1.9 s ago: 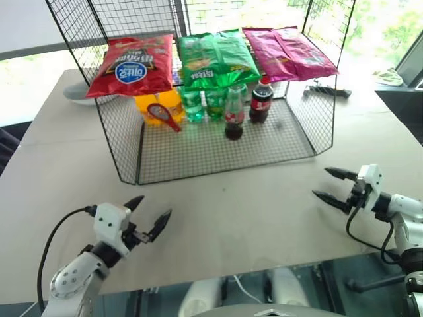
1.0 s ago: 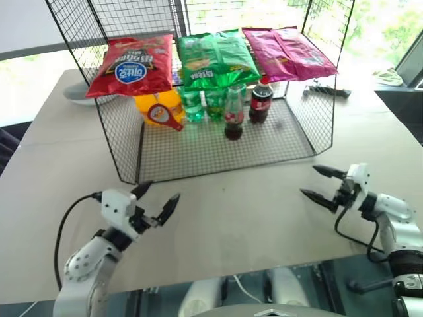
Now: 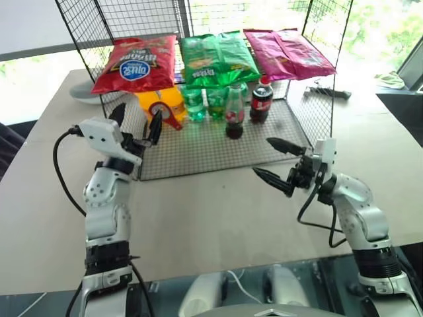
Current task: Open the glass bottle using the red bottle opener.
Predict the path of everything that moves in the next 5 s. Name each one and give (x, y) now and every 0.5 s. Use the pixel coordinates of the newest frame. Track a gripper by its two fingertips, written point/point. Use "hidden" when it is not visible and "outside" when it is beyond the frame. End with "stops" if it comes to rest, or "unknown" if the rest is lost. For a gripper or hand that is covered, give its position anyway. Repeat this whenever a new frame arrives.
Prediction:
red bottle opener: (165, 115) (165, 114) (161, 115) (162, 115) (163, 115) (162, 110) (180, 118) (218, 152) (229, 160) (237, 161) (263, 140)
left gripper: (125, 103)/(160, 110) (134, 105)/(168, 113) (140, 106)/(174, 114) (148, 106)/(171, 113) (157, 106)/(168, 111) (160, 104)/(165, 107) (180, 113)/(184, 115) (222, 148)/(224, 151) (234, 157)/(236, 159) (228, 145)/(236, 151) (209, 118)/(230, 130)
right gripper: (266, 139)/(252, 168) (266, 137)/(251, 166) (265, 136)/(250, 165) (265, 134)/(249, 163) (265, 131)/(248, 160) (266, 130)/(248, 158) (264, 129)/(245, 155) (238, 162)/(224, 185) (230, 173)/(226, 183) (236, 175)/(233, 180) (259, 153)/(255, 156)

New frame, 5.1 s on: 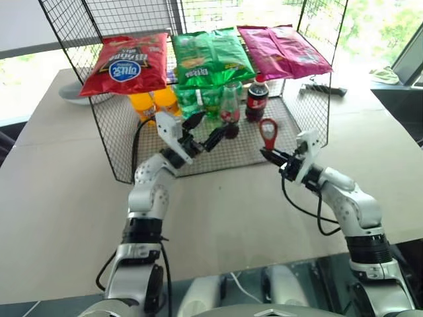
red bottle opener: (268, 135) (272, 123) (274, 121) (276, 120) (282, 117) (293, 110) (291, 110) (288, 110) (286, 109) (285, 108) (277, 113)
glass cola bottle: (230, 112) (230, 112) (230, 112) (230, 113) (229, 121) (222, 148) (224, 164) (224, 166) stops
red bottle cap: (230, 86) (230, 86) (230, 86) (230, 86) (226, 93) (218, 120) (221, 137) (222, 138) (224, 140) stops
left gripper: (205, 112)/(229, 125) (211, 102)/(236, 118) (219, 99)/(244, 116) (223, 101)/(246, 116) (221, 115)/(245, 126) (213, 142)/(238, 157) (215, 150)/(240, 170) (216, 139)/(240, 163) (222, 135)/(244, 160) stops
right gripper: (264, 147)/(260, 150) (266, 135)/(262, 137) (268, 133)/(263, 135) (270, 132)/(265, 135) (276, 129)/(271, 132) (287, 123)/(282, 126) (285, 122)/(280, 125) (283, 122)/(277, 125) (281, 121)/(276, 123) (280, 120)/(275, 123) (274, 123)/(268, 126)

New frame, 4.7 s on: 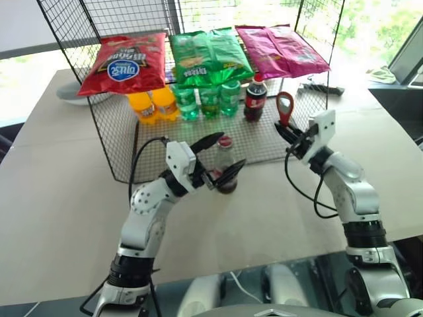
red bottle opener: (285, 108) (272, 116) (258, 124) (245, 135) (240, 137) (234, 140) (233, 137) (235, 133) (234, 131) (230, 138) (226, 145)
red bottle cap: (224, 141) (227, 141) (229, 141) (230, 141) (229, 141) (228, 141) (228, 141) (227, 142) (227, 149) (231, 183) (234, 217)
left gripper: (224, 132)/(246, 160) (224, 137)/(243, 158) (224, 141)/(240, 156) (223, 144)/(239, 155) (222, 144)/(237, 156) (220, 145)/(236, 156) (221, 144)/(236, 155) (222, 144)/(238, 155) (222, 144)/(238, 155) (219, 147)/(238, 156) (217, 149)/(237, 156)
right gripper: (280, 120)/(274, 123) (271, 125)/(265, 128) (263, 129)/(255, 134) (253, 133)/(247, 139) (248, 131)/(244, 137) (243, 128)/(241, 135) (242, 122)/(240, 129) (243, 116)/(241, 122) (242, 113)/(240, 119) (238, 120)/(236, 126) (234, 127)/(231, 133)

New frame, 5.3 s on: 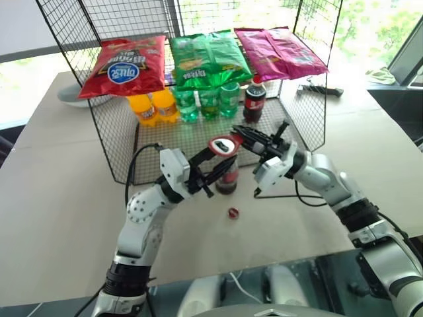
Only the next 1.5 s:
red bottle opener: (226, 144) (232, 135) (262, 124) (270, 166)
left gripper: (217, 149)/(237, 156) (216, 147)/(240, 171) (205, 158)/(227, 183) (178, 180)/(200, 202)
right gripper: (234, 126)/(231, 133) (239, 117)/(237, 124) (267, 122)/(264, 129) (270, 176)/(266, 180)

